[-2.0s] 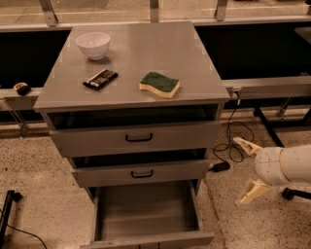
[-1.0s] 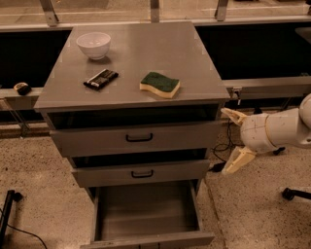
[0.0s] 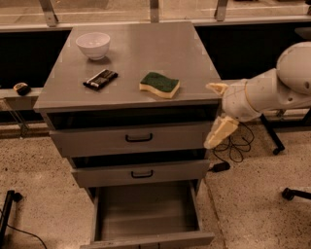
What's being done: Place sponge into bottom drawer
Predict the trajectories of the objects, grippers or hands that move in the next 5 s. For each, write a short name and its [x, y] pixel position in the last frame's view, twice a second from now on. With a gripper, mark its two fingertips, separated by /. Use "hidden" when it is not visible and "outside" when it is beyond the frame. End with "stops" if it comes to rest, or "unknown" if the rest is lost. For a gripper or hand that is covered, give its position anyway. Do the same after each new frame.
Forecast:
green and yellow sponge: [159, 85] [159, 85] [159, 85] [155, 85] [150, 87] [150, 87] [150, 87] [150, 87] [150, 87] [149, 87] [146, 86]
robot gripper: [207, 86]/[206, 147] [197, 78]/[188, 133] [186, 76]/[171, 127] [172, 75]/[155, 123] [164, 73]/[149, 119] [162, 69]/[147, 113] [164, 62]/[148, 103] [162, 66]/[147, 102] [159, 70]/[146, 101] [154, 74]/[145, 97] [149, 74]/[143, 95]

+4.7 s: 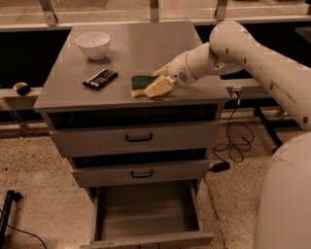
green and yellow sponge: [149, 86] [144, 86] [162, 93] [193, 112] [226, 146] [217, 153] [204, 168] [196, 178] [190, 185] [187, 189] [184, 193]
robot gripper: [152, 75]/[145, 94] [147, 74]/[141, 95] [165, 79]/[159, 104] [195, 98]/[189, 124] [228, 135]/[222, 159] [220, 143]/[213, 166] [207, 158]/[199, 179] [199, 169]/[190, 189] [192, 177]/[185, 196] [189, 180]/[183, 200] [186, 183]/[181, 203]

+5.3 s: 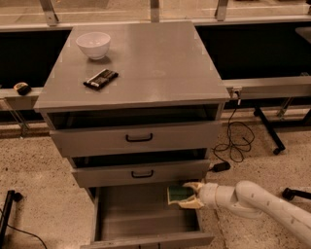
green and yellow sponge: [182, 195] [178, 201] [176, 204] [173, 206] [166, 211] [163, 212] [160, 214] [158, 216] stops
robot gripper: [183, 185]/[178, 204] [180, 192]/[174, 210] [178, 195]/[173, 213] [175, 197]/[170, 214] [168, 201]/[162, 218] [165, 203]/[159, 220] [162, 204]/[156, 221] [160, 207]/[155, 223] [158, 208]/[154, 224] stops

